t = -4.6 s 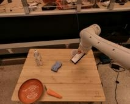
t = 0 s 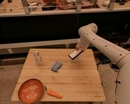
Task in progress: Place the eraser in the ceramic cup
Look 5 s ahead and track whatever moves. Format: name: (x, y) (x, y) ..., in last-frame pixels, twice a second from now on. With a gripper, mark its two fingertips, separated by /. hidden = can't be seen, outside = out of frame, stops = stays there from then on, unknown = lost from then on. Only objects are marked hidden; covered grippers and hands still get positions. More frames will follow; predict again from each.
black and white eraser: (76, 54) (75, 54) (75, 55) (76, 52) (75, 50) (77, 50) (77, 51) (77, 51) (76, 52) (76, 52) (75, 53)
robot's right gripper: (81, 52)/(79, 51) (80, 52)/(79, 51) (80, 53)/(78, 51) (81, 51)/(80, 51) (81, 50)/(80, 50) (82, 51)/(82, 51) (83, 52)/(82, 52) (83, 53)/(82, 52) (82, 53)/(81, 53) (82, 54)/(80, 52) (83, 56)/(78, 50)

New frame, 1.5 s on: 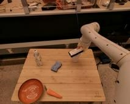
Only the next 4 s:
robot's right gripper: (81, 51)/(80, 51) (81, 50)/(80, 50) (82, 51)/(82, 51) (83, 52)/(82, 52) (83, 53)/(82, 52) (82, 53)/(81, 53) (82, 54)/(80, 52) (83, 56)/(78, 50) (83, 57)/(77, 50)

